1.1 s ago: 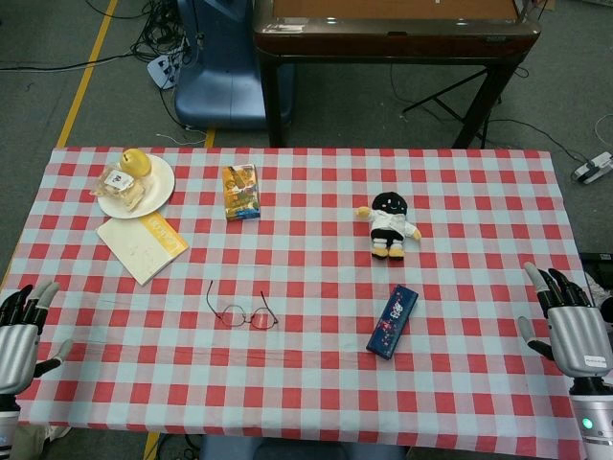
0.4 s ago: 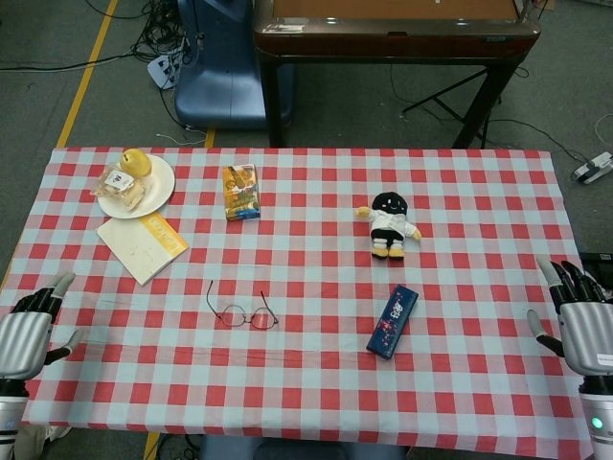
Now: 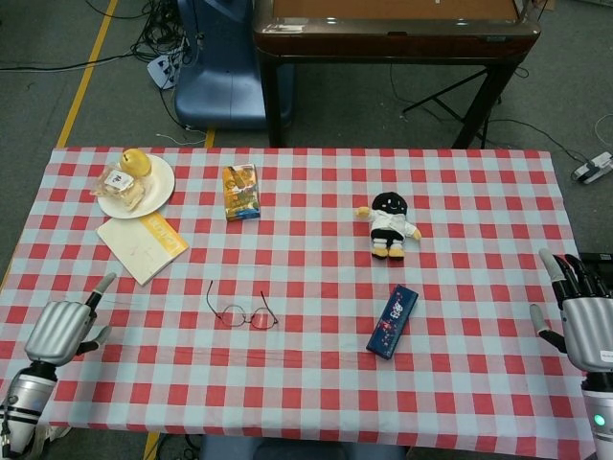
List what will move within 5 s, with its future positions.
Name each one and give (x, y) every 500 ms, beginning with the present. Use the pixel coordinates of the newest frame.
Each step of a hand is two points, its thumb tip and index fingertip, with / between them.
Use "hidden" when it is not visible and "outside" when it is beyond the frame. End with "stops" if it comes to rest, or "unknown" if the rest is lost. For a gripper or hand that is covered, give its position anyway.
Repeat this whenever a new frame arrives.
left robot hand: (108, 328)/(114, 275) (145, 323)/(160, 285) (175, 326)/(189, 287) (199, 333)/(215, 293) (226, 346)/(244, 308) (237, 349)/(253, 313) (222, 322)/(236, 282) (229, 331)/(248, 291) (246, 347)/(267, 309) (242, 346)/(260, 309) (239, 346)/(255, 310)
right robot hand: (533, 306)/(542, 250) (537, 307)/(546, 251) (547, 310)/(558, 254) (552, 311)/(563, 256) stops

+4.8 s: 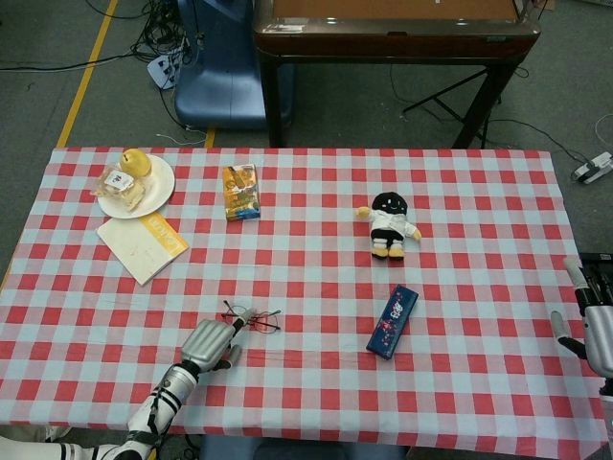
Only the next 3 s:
left robot hand: (239, 347)/(255, 310) (239, 345)/(256, 310) (233, 351)/(249, 314) (236, 355)/(251, 317) (235, 353)/(251, 315) (209, 335)/(221, 295) (139, 310)/(136, 262)
right robot hand: (555, 312)/(566, 258) (556, 313)/(567, 259) (554, 314)/(566, 260) (555, 314)/(566, 260) (555, 314)/(566, 260) (551, 313)/(562, 260) (533, 313)/(538, 263)

